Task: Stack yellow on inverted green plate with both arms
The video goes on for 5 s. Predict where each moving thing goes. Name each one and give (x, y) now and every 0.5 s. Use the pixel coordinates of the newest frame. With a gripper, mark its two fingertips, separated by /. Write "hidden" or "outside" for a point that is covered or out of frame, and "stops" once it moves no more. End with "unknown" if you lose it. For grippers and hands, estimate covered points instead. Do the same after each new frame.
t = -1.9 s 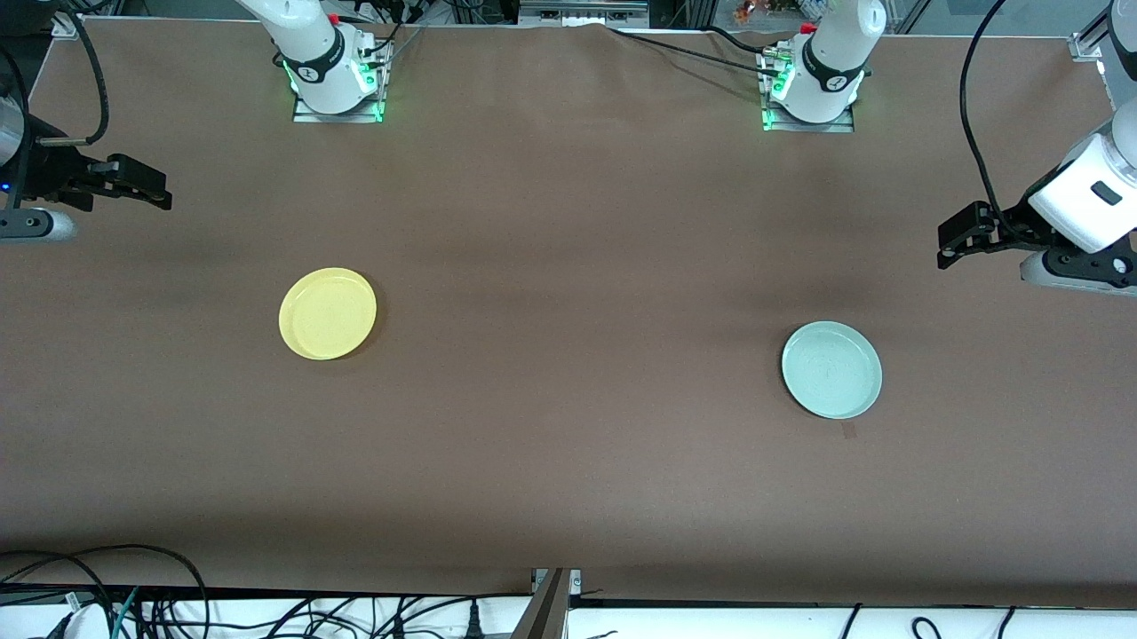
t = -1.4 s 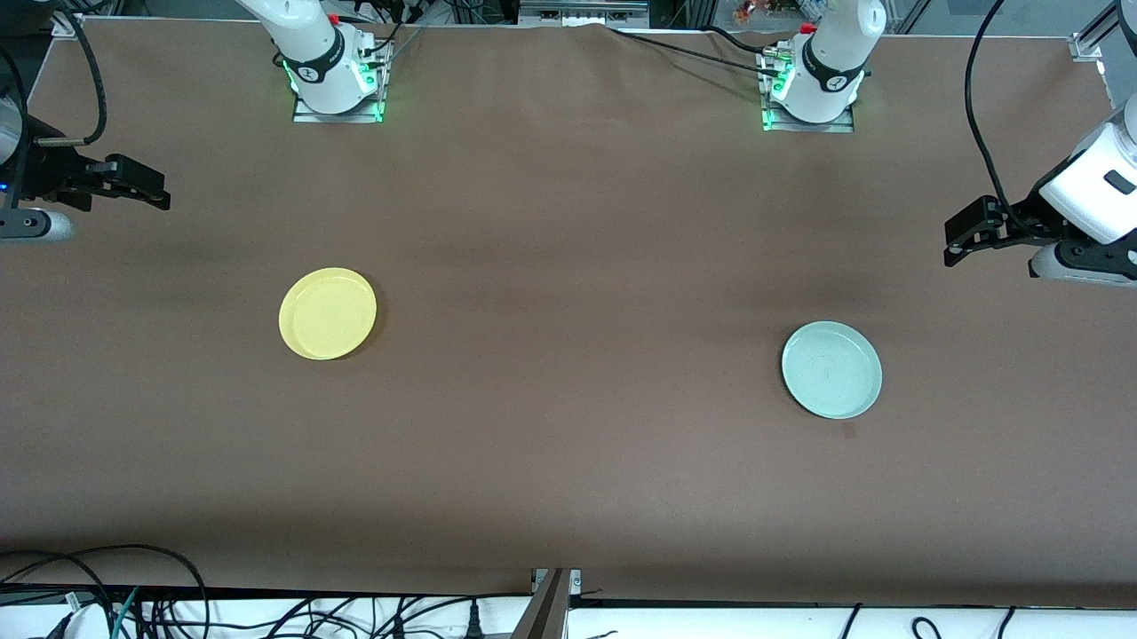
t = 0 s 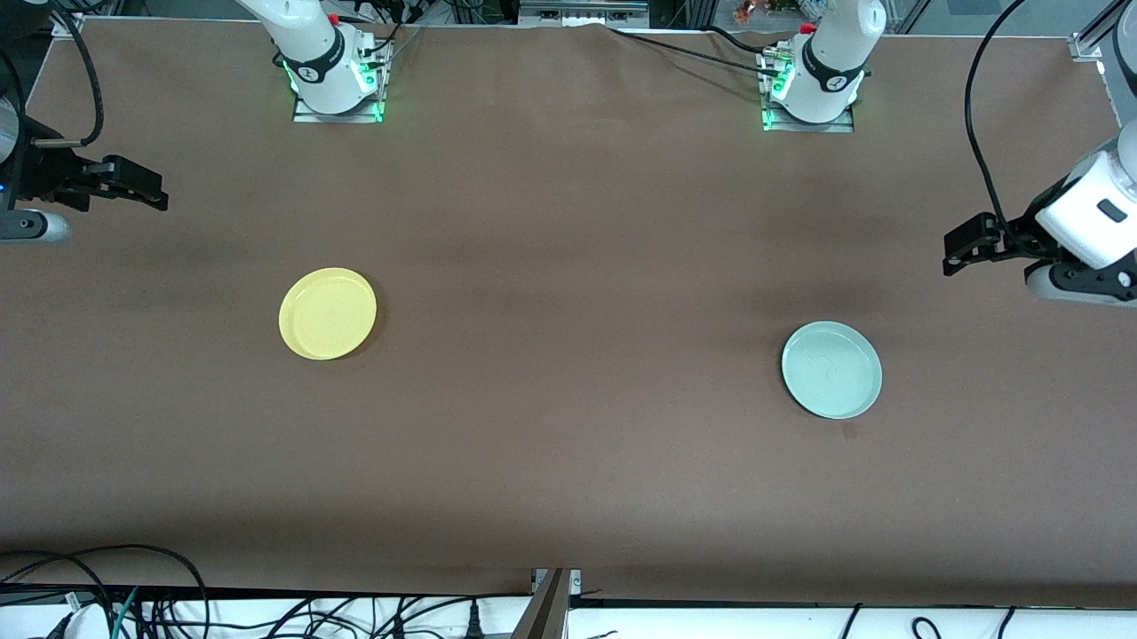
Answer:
robot's left gripper: (947, 269)/(1022, 277) (950, 263)/(1023, 270) (949, 254)/(1023, 261) (946, 248)/(1019, 253) (944, 268)/(1013, 269) (905, 313)/(966, 314) (873, 357)/(923, 356) (853, 369)/(897, 366) (857, 369)/(881, 369) (877, 376)/(879, 376) (899, 396)/(901, 397)

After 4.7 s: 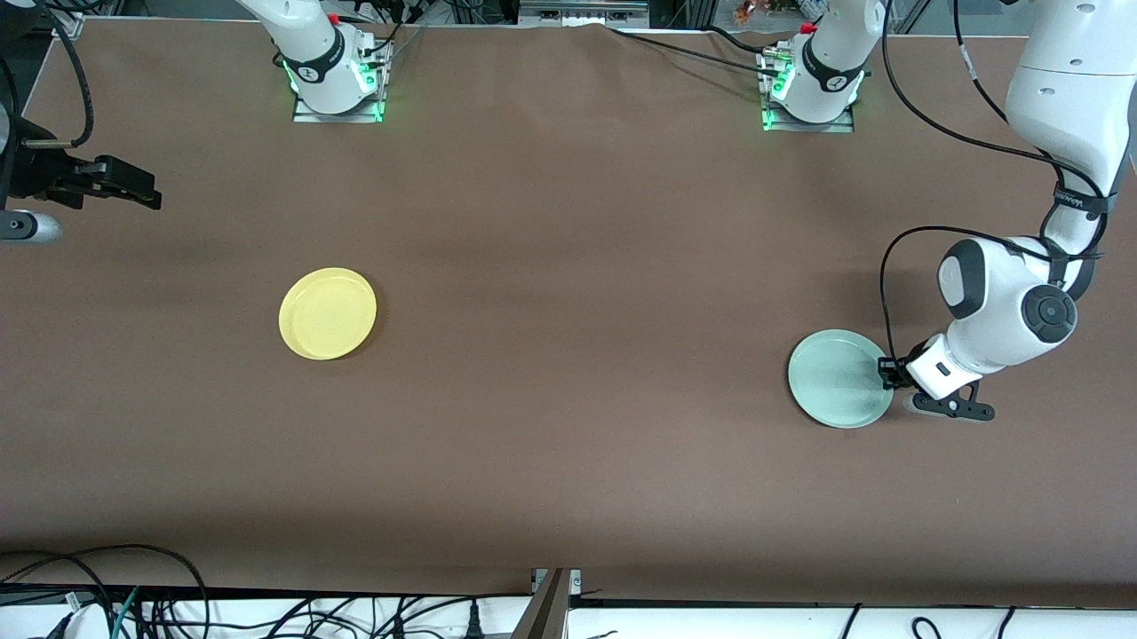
pale green plate: (840, 378) (852, 390) (844, 390) (800, 383) (745, 371) (670, 353) (615, 331) (589, 339) (582, 338) (570, 328) (555, 316)
robot's left gripper: (887, 385)/(888, 386) (903, 399)/(905, 399) (905, 404)/(907, 405) (859, 389)/(861, 390) (798, 364)/(800, 364) (706, 339)/(707, 339) (629, 313)/(630, 312) (598, 322)/(599, 322) (589, 317)/(589, 316) (577, 305)/(577, 304) (554, 300)/(566, 286)

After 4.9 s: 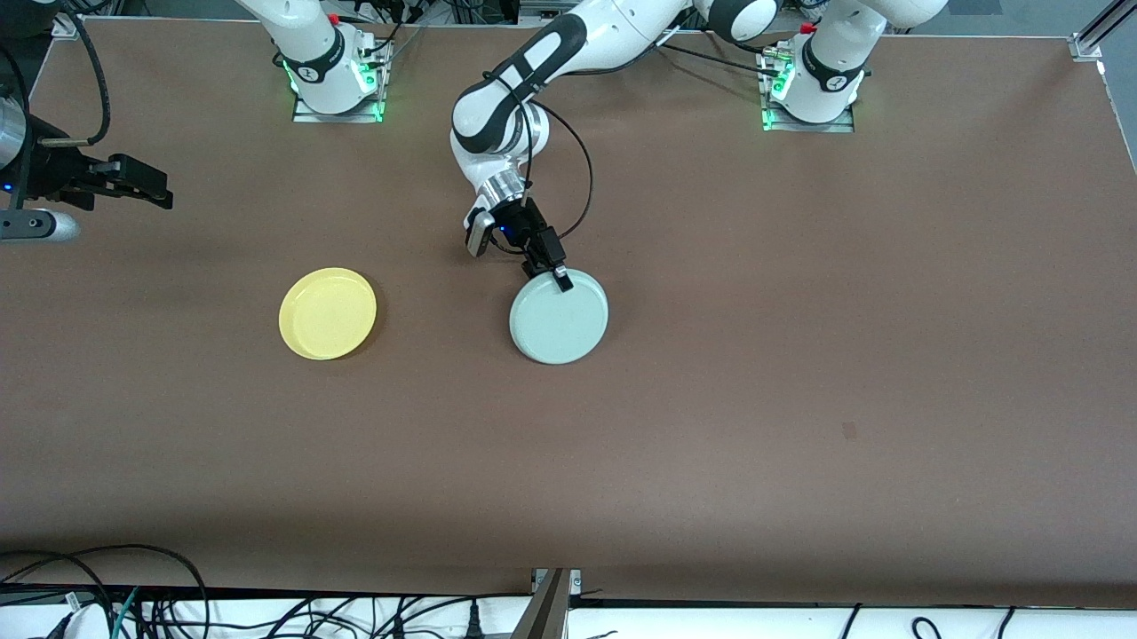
pale green plate: (558, 316) (542, 318) (525, 321) (538, 345) (548, 362) stops
robot's left gripper: (561, 302)/(570, 291) (520, 299)/(545, 287) (491, 310)/(526, 309) (496, 341)/(536, 348) (501, 350)/(544, 360) (487, 349)/(535, 354) (517, 378)/(565, 371) (585, 370)/(639, 361) (650, 321)/(712, 320) (756, 304)/(824, 309) (851, 262)/(930, 268)
robot's right gripper: (95, 203)/(167, 202) (95, 203)/(167, 202) (95, 203)/(167, 202) (95, 203)/(167, 202) (95, 203)/(167, 202) (84, 218)/(154, 219) (140, 275)/(201, 276) (210, 307)/(260, 310) (245, 315)/(290, 315) (271, 319)/(294, 319) (288, 314)/(288, 314)

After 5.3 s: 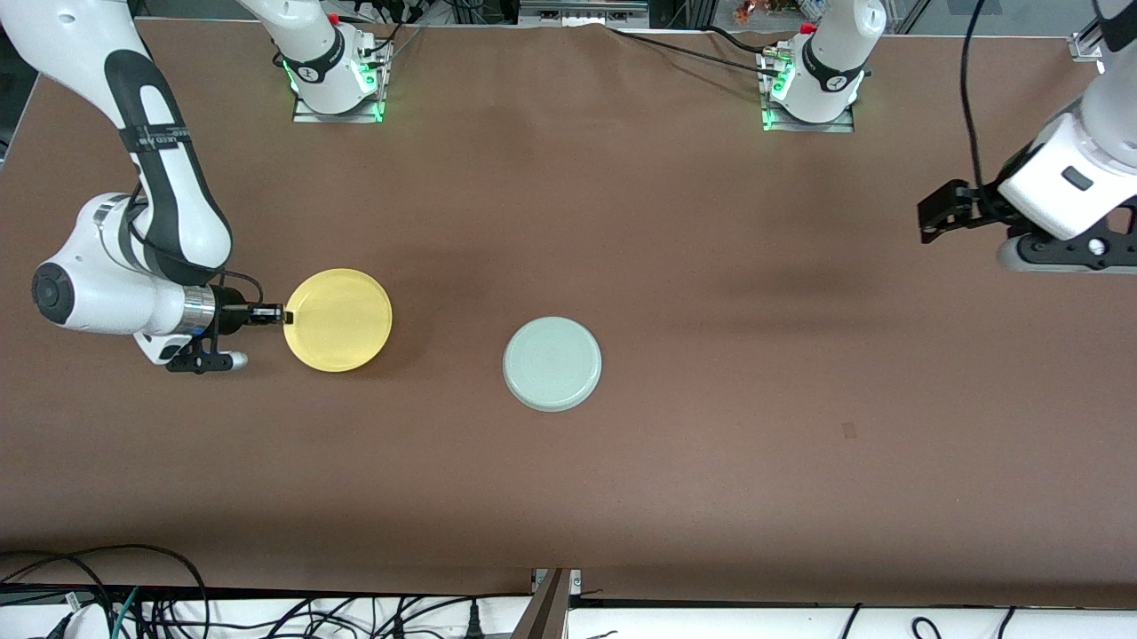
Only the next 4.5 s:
yellow plate: (338, 319) (426, 340) (525, 359) (540, 367) stops
robot's left gripper: (928, 234)/(1008, 237) (955, 213)/(1029, 212) (956, 188)/(1029, 197) (960, 188)/(1034, 200) (973, 199)/(1051, 211) (979, 231)/(1059, 243) (976, 233)/(1056, 246) (986, 234)/(1067, 245) (997, 234)/(1078, 244) (998, 234)/(1079, 244)
robot's right gripper: (288, 318)/(289, 318) (398, 322)/(399, 322) (475, 345)/(475, 345) (489, 353)/(490, 353) (499, 353)/(500, 353) (497, 347)/(515, 353) (442, 349)/(485, 366) (343, 316)/(396, 328) (281, 292)/(345, 288) (116, 273)/(188, 262)

